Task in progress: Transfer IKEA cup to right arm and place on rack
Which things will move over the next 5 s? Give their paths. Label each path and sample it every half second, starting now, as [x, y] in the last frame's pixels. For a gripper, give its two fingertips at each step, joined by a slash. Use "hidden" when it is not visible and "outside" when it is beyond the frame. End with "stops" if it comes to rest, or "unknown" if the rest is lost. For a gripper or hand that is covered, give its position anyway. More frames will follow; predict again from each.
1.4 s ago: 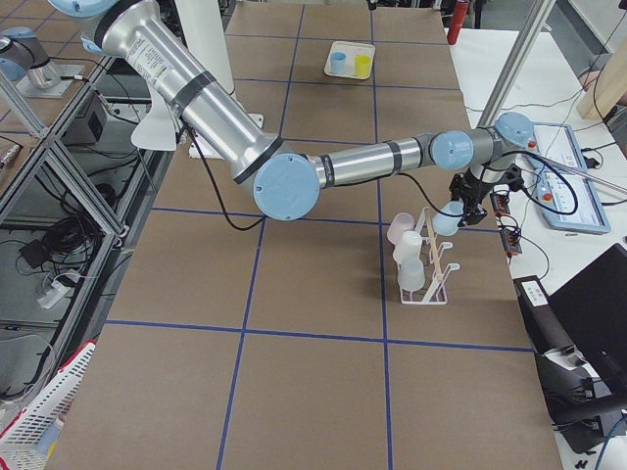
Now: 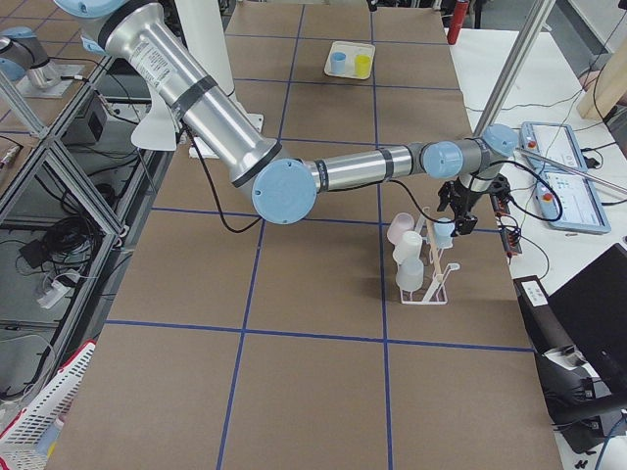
light blue cup: [338, 63] [338, 63] [338, 63] [338, 63] [338, 63] [339, 61] [340, 59] [341, 57] [345, 50] [343, 49] [339, 48]
robot's left gripper: [370, 12]/[372, 12] [368, 12]/[369, 16] [354, 27]/[354, 34] [338, 44]/[338, 52] [335, 49]/[334, 57] [334, 54]/[334, 59] [337, 60]/[337, 60] [338, 52]/[338, 52] [341, 47]/[342, 47] [343, 47]/[343, 47] [331, 53]/[331, 52]
robot's right gripper: [439, 213]/[451, 235] [447, 190]/[461, 214] [424, 170]/[436, 195] [400, 165]/[410, 190] [395, 167]/[404, 193] [394, 169]/[403, 194] [394, 170]/[403, 195] [393, 168]/[402, 194] [385, 149]/[391, 174] [371, 121]/[373, 147] [353, 86]/[352, 114]

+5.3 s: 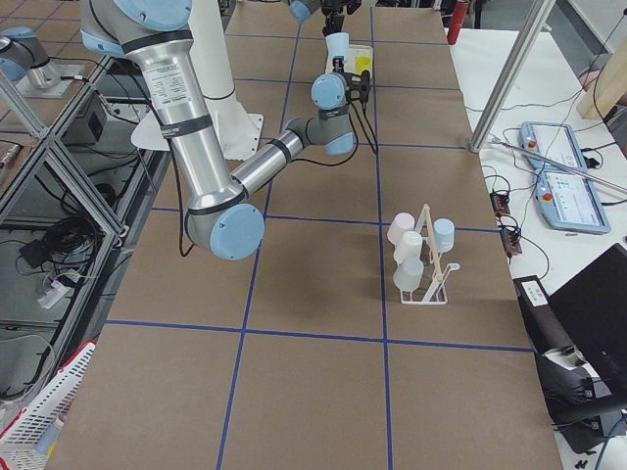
light blue cup: [337, 47] [335, 35] [330, 27] [322, 24] [320, 24] [317, 25] [315, 26] [315, 26] [315, 26] [320, 31] [336, 46]
robot's left gripper: [332, 51]/[332, 51] [333, 43]/[333, 42] [319, 35]/[320, 34] [314, 32]/[314, 32] [312, 33]/[313, 32] [308, 34]/[309, 33] [306, 35]/[307, 34] [306, 35]/[307, 34] [306, 34]/[307, 34] [301, 38]/[314, 22] [318, 39]/[332, 19]
robot's right gripper: [341, 68]/[340, 96] [326, 41]/[325, 69] [323, 27]/[323, 55] [316, 23]/[316, 50] [313, 21]/[313, 46] [314, 20]/[314, 46] [314, 21]/[313, 45] [314, 22]/[314, 42] [314, 22]/[314, 40] [314, 22]/[314, 41] [322, 28]/[322, 47]

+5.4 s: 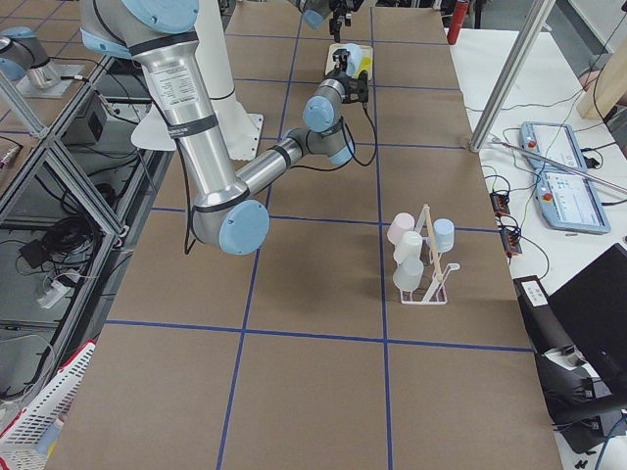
light blue cup: [350, 59] [379, 87] [409, 116] [435, 154] [452, 189] [469, 224] [464, 232] [458, 238] [452, 243] [448, 248] [445, 250]
robot's left gripper: [336, 42]/[346, 27] [355, 36]/[361, 27] [365, 32]/[370, 28] [370, 27]/[374, 26] stops
robot's right gripper: [347, 54]/[349, 74] [374, 79]/[378, 100] [406, 106]/[413, 126] [433, 141]/[444, 159] [462, 185]/[477, 202] [465, 213]/[480, 231] [460, 222]/[475, 240] [456, 226]/[471, 243] [450, 231]/[464, 249] [443, 236]/[457, 253] [440, 237]/[455, 254]

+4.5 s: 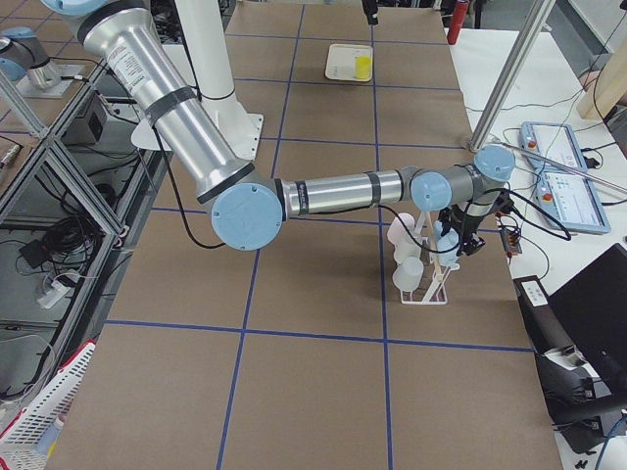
robot's left gripper: [369, 25]/[373, 26] [369, 25]/[373, 25] [368, 25]/[372, 25] [364, 22]/[365, 26] [360, 23]/[360, 31] [356, 27]/[355, 35] [353, 37]/[352, 46] [358, 46]/[357, 55] [361, 50]/[360, 59] [359, 55]/[357, 63] [357, 60]/[356, 64]
robot's right gripper: [444, 236]/[458, 253] [440, 237]/[455, 254] [439, 231]/[458, 254] [446, 214]/[466, 237] [441, 199]/[458, 224] [438, 199]/[454, 224] [435, 200]/[451, 226] stops

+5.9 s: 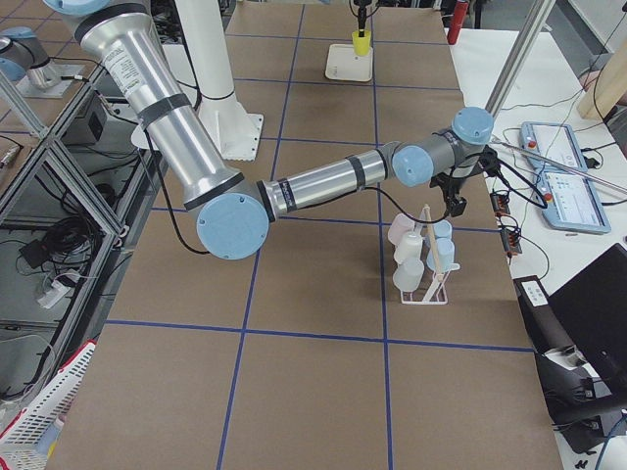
yellow cup: [362, 43] [356, 48] [351, 53] [346, 52] [343, 43] [340, 35] [336, 28] [331, 23] stops
robot's left gripper: [359, 39]/[359, 39] [354, 40]/[355, 40] [345, 50]/[345, 50] [341, 56]/[341, 55] [338, 51]/[338, 51] [334, 43]/[334, 42] [328, 32]/[329, 31] [322, 29]/[322, 29] [320, 29]/[320, 29] [319, 33]/[320, 32] [319, 34]/[319, 34]
robot's right gripper: [432, 189]/[446, 214] [412, 142]/[419, 167] [391, 99]/[391, 126] [372, 68]/[369, 96] [360, 45]/[355, 74] [353, 35]/[348, 63] [345, 27]/[341, 55] [336, 21]/[334, 49] [331, 20]/[330, 47] stops

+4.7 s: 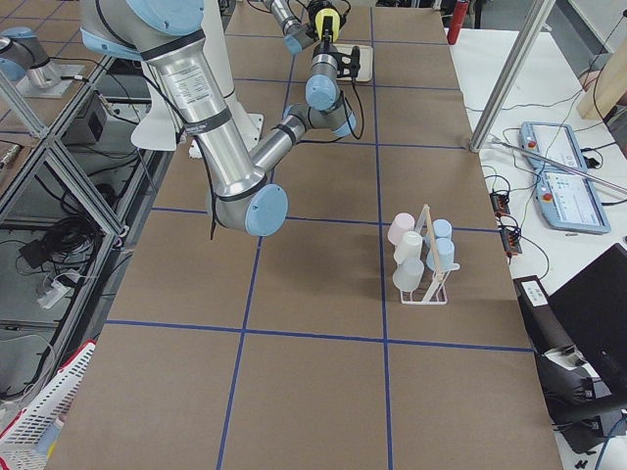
yellow cup: [327, 23] [326, 24] [326, 25] [331, 33] [342, 47] [353, 62] [385, 105] [418, 147] [441, 185] [453, 217] [465, 248]
robot's left gripper: [319, 34]/[320, 33] [318, 35]/[318, 34] [318, 36]/[318, 35] [316, 37]/[325, 25] [328, 39]/[342, 16] [341, 41]/[351, 23] [357, 31]/[362, 20] [364, 29]/[367, 23] [376, 14]/[378, 13] [380, 0]/[380, 4] outside/[376, 0]
robot's right gripper: [329, 19]/[328, 47] [329, 19]/[328, 45] [329, 20]/[328, 42] [329, 20]/[328, 41] [330, 21]/[330, 42] [351, 53]/[352, 74] [386, 87]/[390, 109] [424, 127]/[431, 149] [442, 176]/[453, 197] [454, 215]/[465, 236] [466, 235]/[478, 256]

